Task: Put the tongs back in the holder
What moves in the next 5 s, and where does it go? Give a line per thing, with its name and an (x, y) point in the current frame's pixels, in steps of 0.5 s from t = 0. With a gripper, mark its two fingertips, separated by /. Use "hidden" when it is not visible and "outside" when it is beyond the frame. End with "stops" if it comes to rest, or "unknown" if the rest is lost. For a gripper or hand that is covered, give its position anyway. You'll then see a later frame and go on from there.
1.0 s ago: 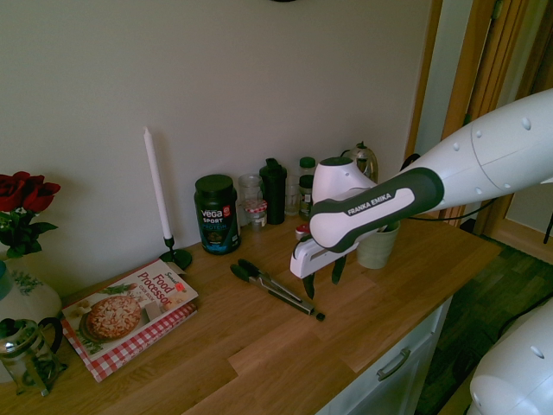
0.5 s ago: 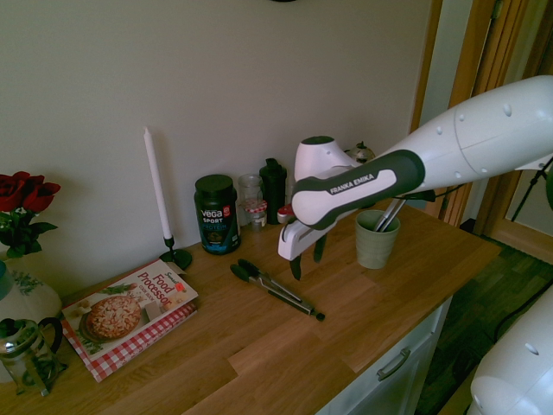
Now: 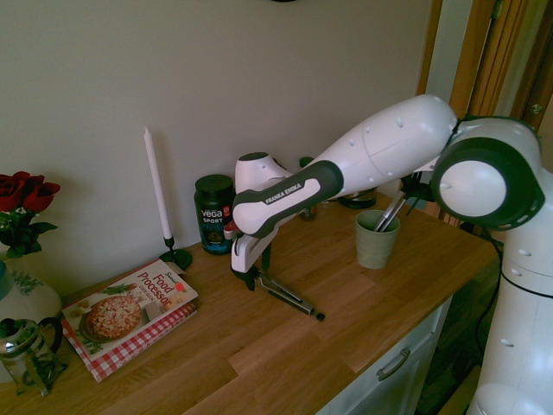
metal tongs with dark tips: (274, 288) (273, 288) (273, 288) (274, 285) (274, 282) (274, 272) (276, 228) (301, 181) (350, 164) (376, 184) (372, 202)
robot gripper: (252, 290)/(265, 271) (246, 294)/(259, 274) (245, 300)/(257, 279) (248, 293)/(256, 278) (251, 286)/(256, 277) (255, 271)/(257, 266) (266, 219)/(268, 214) (295, 166)/(298, 162) (346, 151)/(350, 147) (373, 171)/(377, 168) (370, 190)/(375, 186)

